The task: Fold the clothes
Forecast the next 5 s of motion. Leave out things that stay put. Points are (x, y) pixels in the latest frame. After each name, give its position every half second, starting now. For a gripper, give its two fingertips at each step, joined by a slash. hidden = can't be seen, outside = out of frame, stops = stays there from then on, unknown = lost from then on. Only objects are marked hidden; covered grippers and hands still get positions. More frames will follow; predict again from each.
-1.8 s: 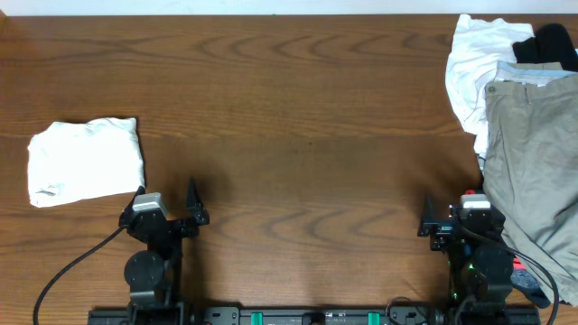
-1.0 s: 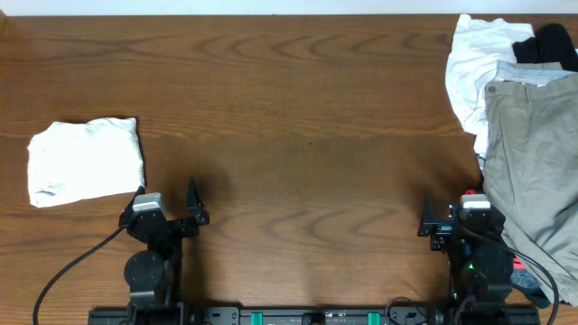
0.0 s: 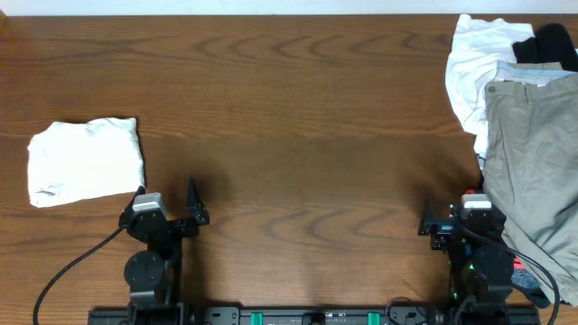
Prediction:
khaki shorts: (538, 172) (538, 172) (538, 172) (538, 172) (538, 172) (538, 172) (538, 172) (537, 166) (509, 164) (463, 168) (435, 170)
crumpled white shirt: (488, 81) (488, 81) (488, 81) (488, 81) (488, 81) (488, 81) (488, 81) (488, 78) (468, 80) (436, 86) (417, 90)
black garment: (551, 52) (551, 52) (551, 52) (551, 52) (551, 52) (551, 52) (551, 52) (551, 52) (536, 65) (510, 87) (495, 99)
robot's left gripper: (142, 189)/(190, 183) (151, 190)/(197, 186) (150, 178)/(199, 177) (151, 185)/(201, 178) (152, 179)/(203, 172) (157, 177)/(205, 169) stops
robot's right gripper: (428, 195)/(479, 194) (417, 198)/(465, 196) (431, 181)/(482, 180) (426, 153)/(479, 149) (466, 82)/(517, 91) (485, 111)/(518, 125) (490, 119)/(511, 128) (502, 124)/(502, 124) (475, 55)/(475, 55) (382, 80)/(388, 79) (367, 94)/(378, 91)

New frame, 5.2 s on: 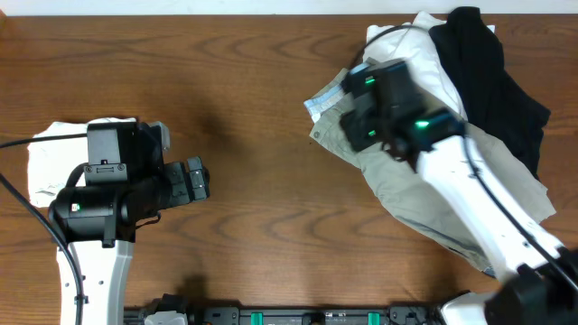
khaki shorts: (435, 170) (438, 164) (435, 162) (341, 188) stops
crumpled white shirt: (417, 90) (417, 90) (417, 90) (417, 114) (417, 114) (417, 114) (417, 114) (418, 114) (418, 114) (422, 115) (443, 123)
black garment: (495, 99) (495, 99) (495, 99) (497, 116) (497, 116) (497, 116) (497, 116) (497, 116) (497, 116) (499, 116) (510, 120)
robot's right gripper: (341, 124)/(358, 115) (338, 161)/(351, 153) (329, 132)/(329, 132) (268, 143)/(285, 126) (372, 107)/(372, 107) (387, 129)/(389, 129) (445, 125)/(447, 126) (444, 122)/(448, 124) (380, 105)/(383, 104) (372, 115)/(376, 114) (435, 104)/(438, 104)

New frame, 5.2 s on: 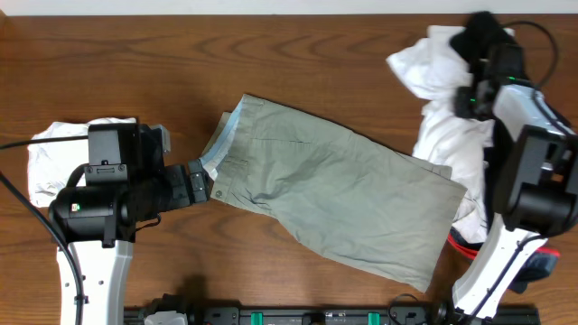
khaki shorts: (341, 188) (341, 188) (341, 188) (341, 188) (341, 188) (349, 188) (354, 189) stops
crumpled white shirt: (452, 126) (468, 131) (485, 135) (501, 140) (503, 137) (508, 134) (513, 134) (515, 134) (515, 138) stops
black garment: (515, 122) (527, 137) (540, 152) (553, 167) (553, 167) (557, 165) (562, 164) stops
grey garment with red waistband: (503, 253) (500, 255) (498, 256) (495, 258) (495, 259) (504, 259) (516, 258) (524, 258) (527, 258) stops
robot's left gripper: (160, 185)/(207, 176) (160, 185)/(207, 176) (160, 185)/(207, 176) (160, 185)/(207, 176) (160, 185)/(207, 176) (160, 185)/(207, 176) (160, 185)/(207, 177) (160, 185)/(207, 177) (160, 186)/(208, 178) (160, 188)/(208, 179) (196, 180)/(237, 174)
robot's right gripper: (468, 109)/(472, 110) (522, 130)/(526, 132) (485, 102)/(492, 104) (454, 162)/(459, 163) (453, 205)/(458, 208) (468, 209)/(472, 212) (495, 219)/(499, 224) (520, 219)/(523, 224) (532, 199)/(535, 202) (479, 159)/(487, 164) (432, 165)/(445, 167)

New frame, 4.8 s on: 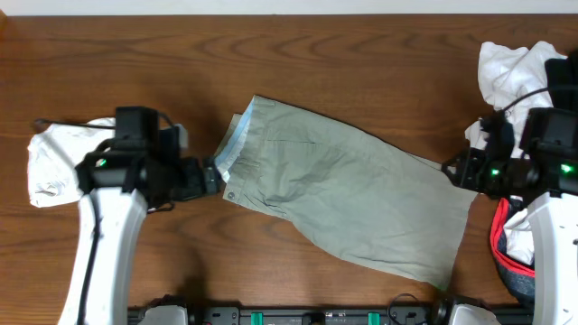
khaki shorts: (354, 189) (354, 189) (354, 189) (354, 189) (354, 190) (348, 192) (338, 193) (336, 193) stops
robot's left gripper: (177, 187)/(220, 178) (232, 138)/(271, 145) (250, 114)/(287, 124) (250, 102)/(285, 111) (269, 113)/(270, 114) (252, 111)/(252, 111) (230, 133)/(231, 134) stops
robot's right gripper: (444, 165)/(456, 168) (427, 178)/(440, 180) (425, 188)/(438, 191) (425, 189)/(438, 192) (425, 189)/(438, 192) (433, 187)/(450, 192) (427, 182)/(456, 191) (438, 175)/(468, 185) (431, 166)/(459, 175) (442, 168)/(442, 168) (459, 169)/(460, 169)

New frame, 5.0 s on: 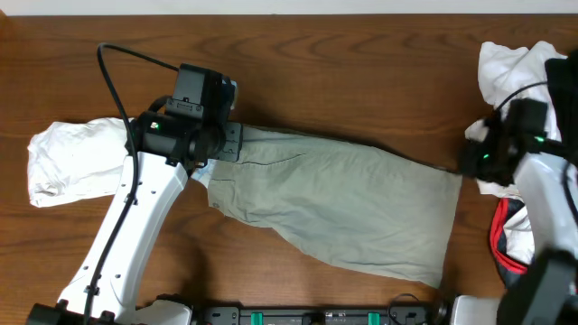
khaki shorts: (335, 198) (334, 198) (333, 198) (333, 198) (331, 198) (359, 145) (368, 161) (338, 146) (362, 71) (371, 71) (358, 124)
robot's left gripper: (228, 136)/(229, 136) (228, 136)/(229, 136) (228, 136)/(229, 136) (228, 136)/(229, 136) (228, 136)/(229, 136) (212, 129)/(213, 129) (170, 155)/(172, 156) (222, 76)/(223, 76) outside (207, 99)/(208, 99) (208, 121)/(213, 122)
robot's right gripper: (463, 164)/(464, 165) (473, 158)/(486, 164) (445, 194)/(460, 201) (443, 183)/(455, 190) (441, 195)/(441, 195) (509, 115)/(509, 115) (549, 130)/(549, 130) (509, 82)/(509, 82) outside (527, 94)/(527, 94) (503, 128)/(503, 128)

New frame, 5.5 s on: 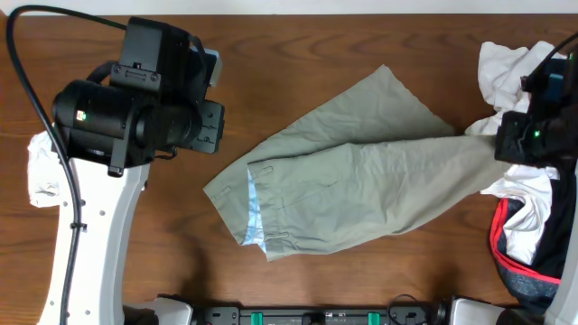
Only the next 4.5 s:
khaki shorts: (347, 173) (359, 175) (359, 175) (359, 175) (359, 175) (360, 174) (360, 167) (354, 158) stops
robot's left gripper: (207, 120)/(215, 122) (207, 117)/(217, 120) (229, 157)/(231, 157) (235, 175)/(236, 175) (238, 186)/(239, 186) (232, 190)/(233, 190) (236, 163)/(237, 163) (230, 132)/(231, 132) stops
robot's right gripper: (501, 144)/(502, 144) (492, 124)/(507, 127) (423, 116)/(435, 114) (394, 127)/(406, 125) (393, 127)/(404, 124) (394, 127)/(404, 125) (355, 128)/(372, 120) (311, 121)/(337, 106) (305, 133)/(325, 118) (310, 133)/(320, 124)

